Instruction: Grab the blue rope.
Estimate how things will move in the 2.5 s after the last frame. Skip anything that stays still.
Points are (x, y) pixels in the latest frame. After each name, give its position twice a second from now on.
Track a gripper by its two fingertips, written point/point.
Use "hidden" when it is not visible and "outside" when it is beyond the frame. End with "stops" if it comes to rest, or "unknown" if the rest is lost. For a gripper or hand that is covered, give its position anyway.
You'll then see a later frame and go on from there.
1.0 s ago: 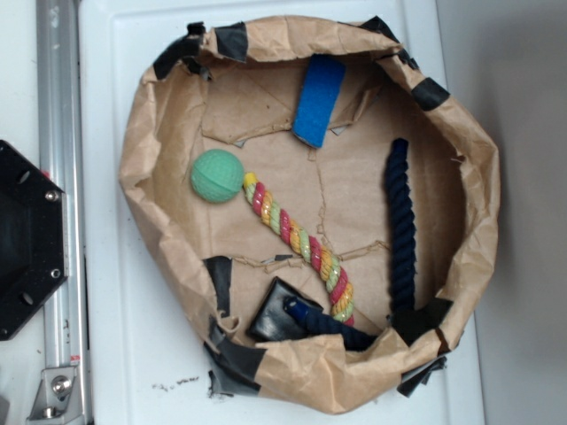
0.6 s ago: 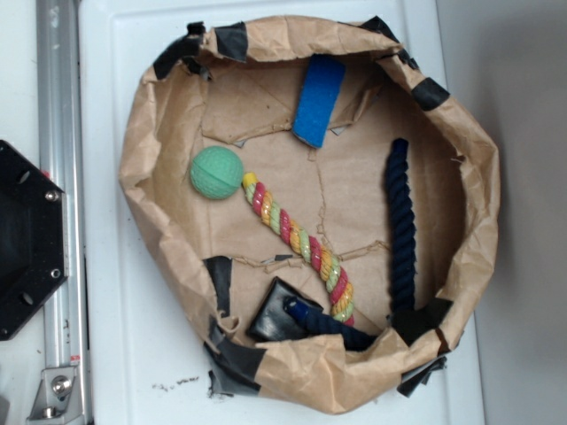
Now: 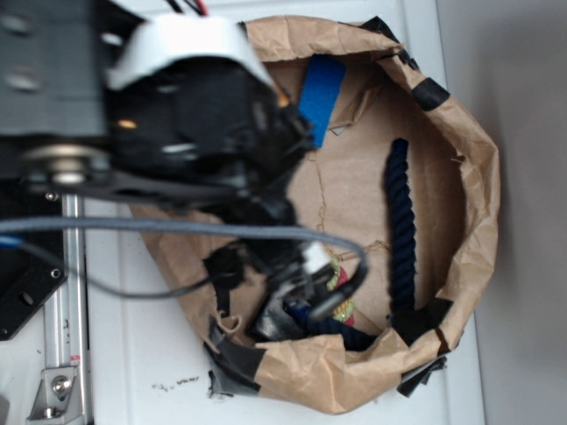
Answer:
dark blue rope: (390, 267) (390, 267) (390, 267) (391, 267) (373, 273) (334, 285)
multicolored rope: (304, 245) (304, 245) (304, 245) (304, 245) (298, 249) (285, 259)
black robot gripper: (261, 146)/(235, 208) (328, 146)/(318, 212) (387, 151)/(381, 214) (415, 160)/(406, 214) (387, 191)/(373, 214) (332, 225)/(319, 241)

